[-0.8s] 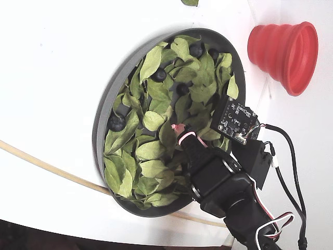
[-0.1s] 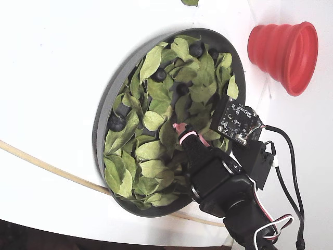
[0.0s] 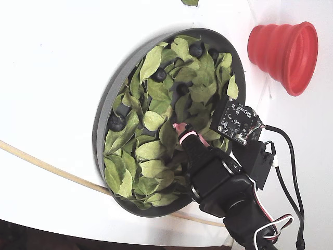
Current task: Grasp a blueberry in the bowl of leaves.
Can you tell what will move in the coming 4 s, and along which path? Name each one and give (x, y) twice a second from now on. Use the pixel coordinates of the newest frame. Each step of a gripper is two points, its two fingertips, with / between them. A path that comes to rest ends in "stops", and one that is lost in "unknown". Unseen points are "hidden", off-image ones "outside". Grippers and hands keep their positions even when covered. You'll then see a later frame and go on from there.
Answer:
gripper: (193, 135)/(191, 133) (203, 124)/(199, 120) (197, 112)/(193, 108) (192, 102)/(188, 97) (192, 97)/(188, 93) (194, 93)/(189, 88) (191, 94)/(187, 90) (191, 94)/(190, 92) (191, 96)/(189, 94)

